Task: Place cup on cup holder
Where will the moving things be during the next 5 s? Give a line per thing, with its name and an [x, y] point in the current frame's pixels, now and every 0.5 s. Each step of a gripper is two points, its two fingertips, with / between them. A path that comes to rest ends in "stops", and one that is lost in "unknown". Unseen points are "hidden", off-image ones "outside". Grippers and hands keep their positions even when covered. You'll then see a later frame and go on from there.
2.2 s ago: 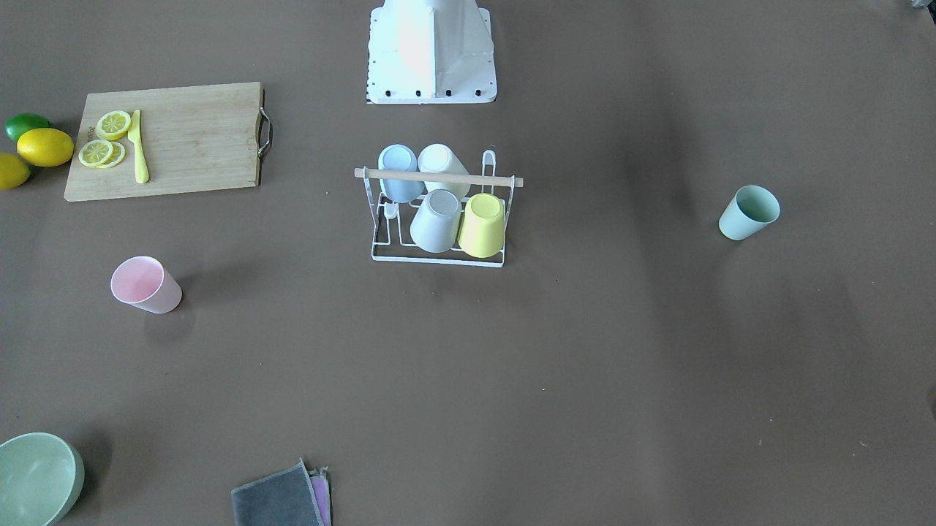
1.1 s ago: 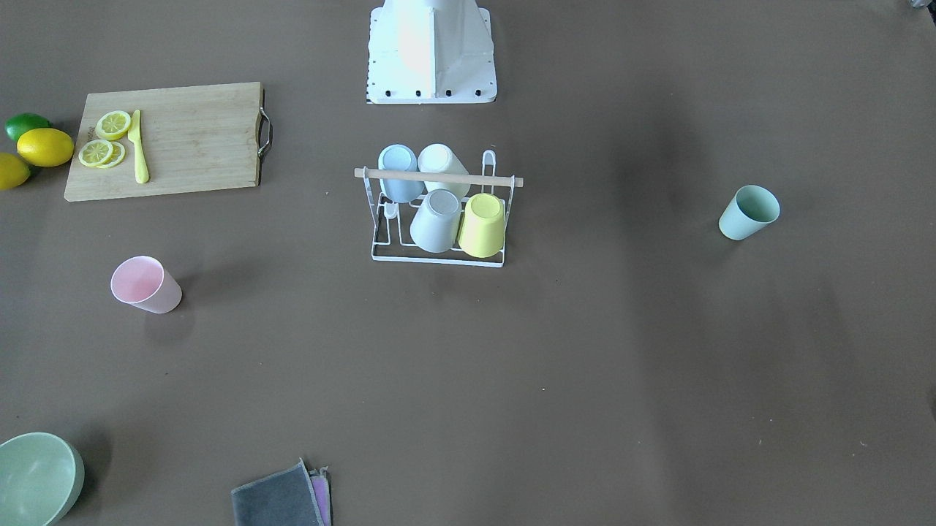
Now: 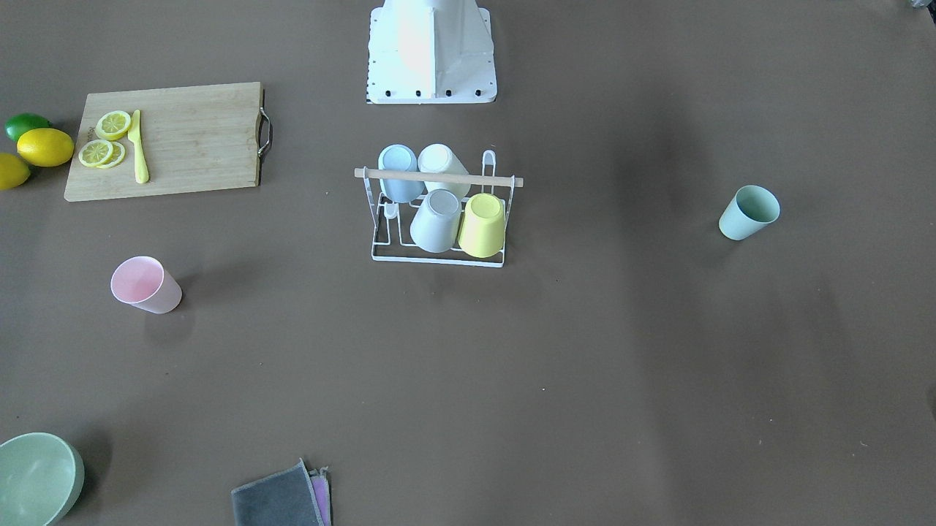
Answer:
robot's left gripper: outside outside/[919, 174] outside/[905, 178] outside/[893, 174] outside/[879, 188] [891, 229]/[829, 215] [835, 238]/[776, 224] [811, 242]/[759, 226] [798, 239]/[747, 222] [790, 235]/[740, 219] [782, 238]/[732, 221]
robot's right gripper: outside outside outside outside outside outside outside [31, 293]/outside [75, 320]/outside [122, 348]/[50, 361] [133, 359]/[63, 375]

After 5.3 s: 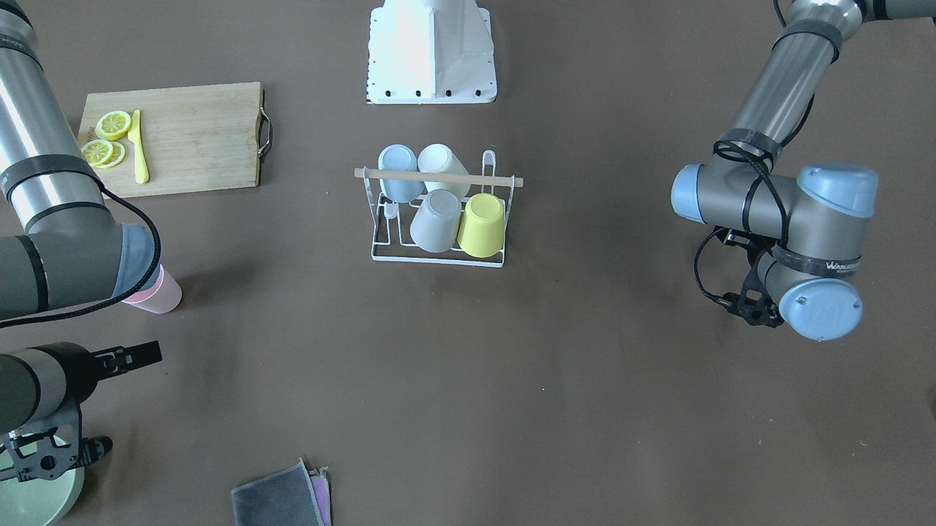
robot's left gripper: [777, 239]/[728, 222] [768, 244]/[721, 227] [766, 243]/[720, 225] [763, 236]/[716, 218] [763, 230]/[717, 213] [764, 228]/[718, 211] [761, 225]/[715, 208] [763, 222]/[717, 204] stops
robot's right gripper: [146, 353]/[78, 369] [174, 331]/[111, 347] [170, 312]/[108, 328] [169, 313]/[108, 328] [175, 313]/[115, 327] [183, 307]/[125, 321] [179, 305]/[122, 320] [184, 302]/[127, 318] [186, 298]/[130, 316] [182, 296]/[125, 314] [179, 294]/[124, 313]

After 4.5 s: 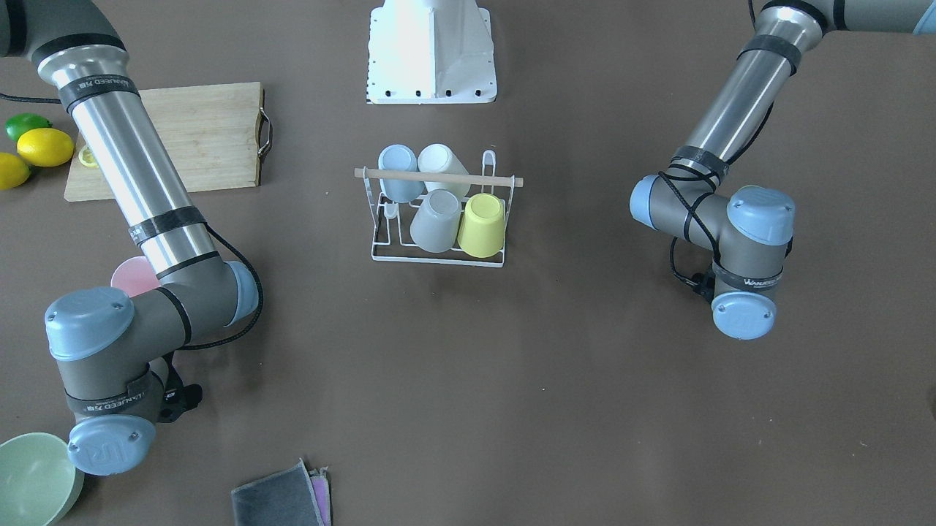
pink cup: [146, 285] [146, 285] [146, 285] [146, 285] [143, 288] [138, 292] [135, 309] [133, 329] [136, 346] [182, 344] [228, 342]
robot's left gripper: [765, 221]/[719, 202] [767, 222]/[722, 202] [765, 221]/[720, 201] [763, 220]/[718, 200] [762, 219]/[719, 200] [759, 217]/[726, 201] [756, 218]/[724, 202] [738, 229]/[704, 214] [705, 248]/[667, 234] [681, 243]/[642, 227] [661, 223]/[620, 206]
robot's right gripper: [182, 296]/[126, 315] [180, 294]/[124, 313] [179, 288]/[123, 306] [182, 285]/[126, 303] [172, 285]/[132, 298] [168, 293]/[126, 307] [161, 317]/[114, 335] [161, 336]/[112, 359] [180, 351]/[131, 375] [219, 347]/[172, 373] [254, 337]/[212, 367]

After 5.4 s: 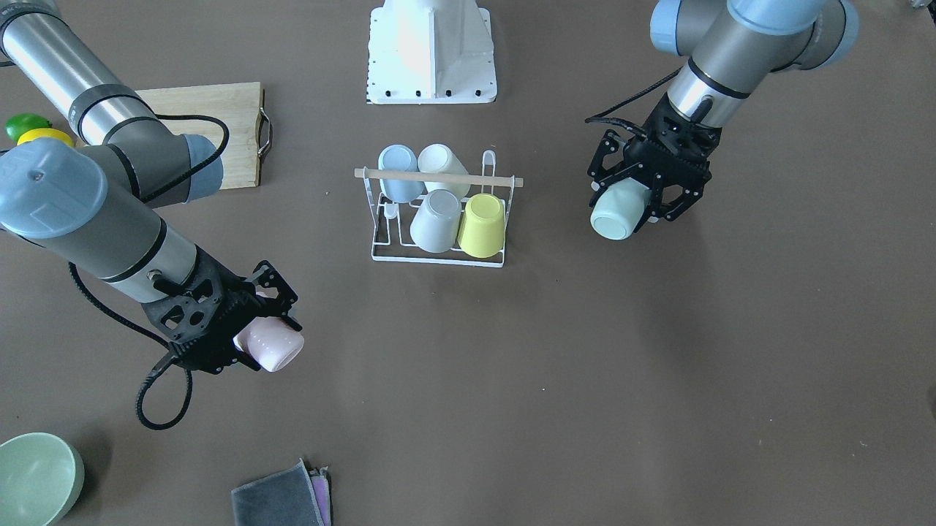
pink cup: [266, 340] [273, 316] [279, 292] [295, 264] [321, 231] [345, 216] [363, 205] [367, 200] [371, 196] [376, 194] [383, 196]
mint green cup: [623, 206] [599, 183] [574, 160] [546, 138] [507, 122] [502, 121] [498, 122] [497, 129] [495, 136] [494, 141] [491, 145]
robot's left gripper: [633, 227]/[594, 206] [633, 239]/[598, 209] [584, 223]/[549, 193] [558, 171]/[521, 141] [511, 148]/[473, 123] [507, 143]/[469, 125] [513, 142]/[473, 128] [516, 147]/[475, 136] [516, 154]/[475, 144] [509, 161]/[469, 150] [506, 165]/[466, 154]
robot's right gripper: [294, 330]/[256, 366] [313, 306]/[282, 348] [310, 276]/[281, 323] [326, 253]/[298, 301] [349, 209]/[328, 259] [369, 188]/[353, 237] [390, 186]/[375, 233] [401, 177]/[390, 222] [399, 171]/[390, 216] [398, 179]/[388, 225] [408, 187]/[398, 233]

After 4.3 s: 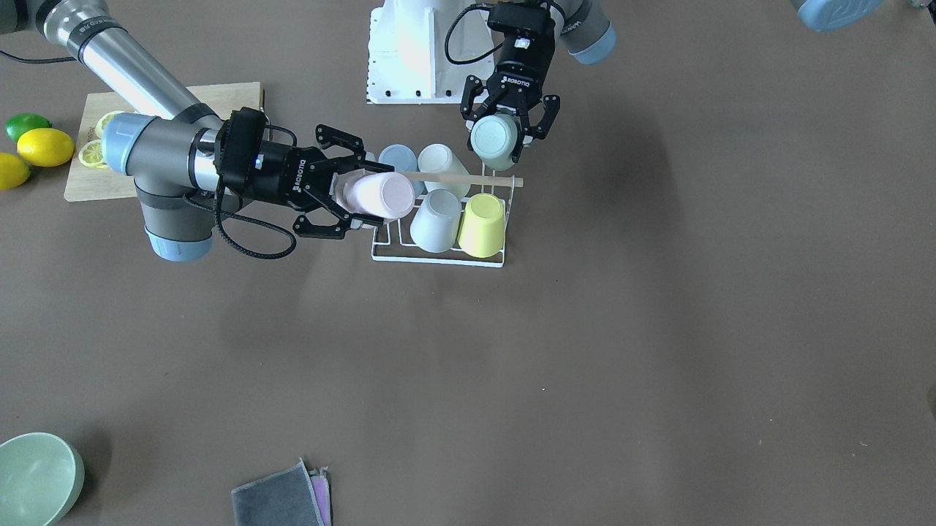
pink cup: [374, 193] [381, 195] [387, 197] [391, 199] [388, 199] [385, 198] [383, 198] [387, 212] [390, 224] stops
mint green cup: [494, 140] [492, 144] [490, 147] [488, 152] [487, 161] [487, 167] stops
robot's left gripper: [511, 160]/[471, 149] [507, 163]/[467, 152] [504, 168]/[464, 157] [504, 169]/[464, 158] [504, 171]/[464, 160] [514, 170]/[459, 156] [515, 167]/[458, 151] [519, 158]/[462, 133] [579, 207]/[520, 178] [742, 254]/[676, 230] [935, 256]/[870, 253]
robot's right gripper: [396, 175]/[386, 221] [405, 188]/[395, 233] [412, 184]/[403, 229] [411, 182]/[402, 226] [408, 183]/[399, 226] [404, 181]/[395, 224] [402, 179]/[394, 222] [398, 175]/[390, 220] [390, 163]/[380, 223] [358, 199]/[337, 264] [286, 294]/[239, 358]

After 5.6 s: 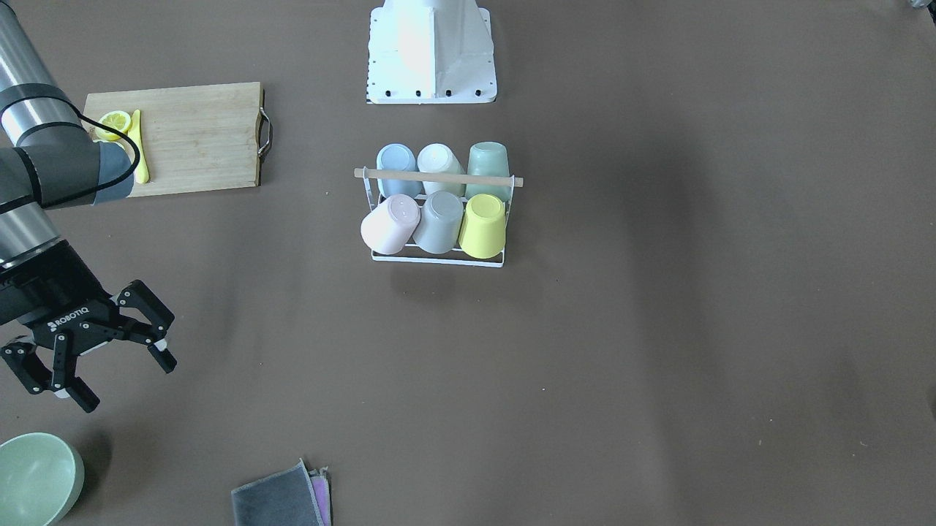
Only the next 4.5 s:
robot's right gripper: [172, 373]/[98, 412] [128, 326]/[53, 345] [39, 286]/outside outside outside outside stops

